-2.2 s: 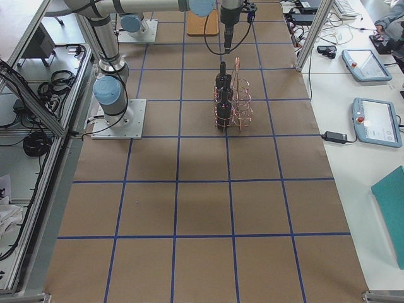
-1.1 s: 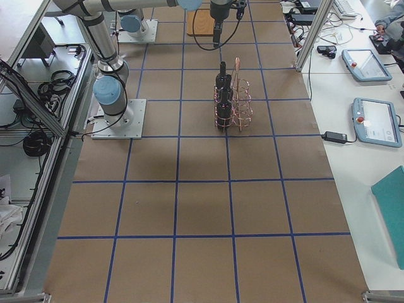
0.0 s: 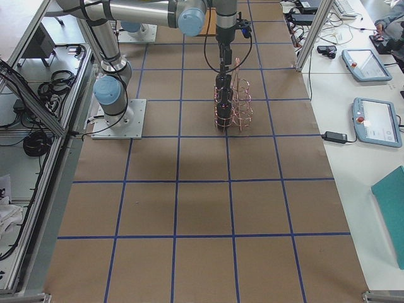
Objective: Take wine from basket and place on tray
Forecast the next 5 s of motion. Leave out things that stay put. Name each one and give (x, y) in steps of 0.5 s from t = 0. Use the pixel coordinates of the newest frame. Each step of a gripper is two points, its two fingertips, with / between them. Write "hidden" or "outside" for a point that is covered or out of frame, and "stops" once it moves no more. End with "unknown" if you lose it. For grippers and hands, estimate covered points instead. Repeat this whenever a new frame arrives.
robot's right gripper: (223, 59)/(226, 71) (226, 65)/(231, 78) (228, 69)/(233, 81) (229, 73)/(232, 85) (228, 73)/(230, 86) (228, 74)/(230, 85) (227, 77)/(228, 86) stops

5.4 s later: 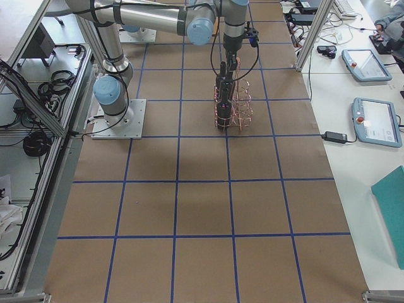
dark wine bottle: (227, 89) (216, 73) (205, 57) (206, 52) (207, 48) (208, 43) stops
robot's left gripper: outside outside outside outside outside outside outside outside outside outside/(208, 8) (211, 13)/(209, 21)
robot's right gripper: (230, 71)/(231, 76) (223, 49)/(225, 54) (207, 32)/(206, 36) (204, 21)/(203, 24) (209, 21)/(208, 24) (208, 28)/(207, 31) (208, 29)/(207, 32) (210, 15)/(208, 26) (208, 18)/(209, 29) (213, 27)/(215, 38) (214, 29)/(215, 41)

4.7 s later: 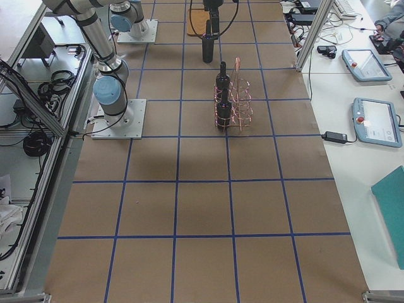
dark wine bottle: (208, 44) (208, 44) (208, 44) (207, 45) (207, 45) hidden hidden hidden (205, 8) (202, 9) (202, 9)
robot's left gripper: (209, 5)/(207, 13) (211, 18)/(209, 25) (210, 24)/(208, 31) (210, 26)/(208, 32) (209, 29)/(208, 32) (210, 23)/(209, 26) (215, 1)/(214, 5) outside outside outside outside

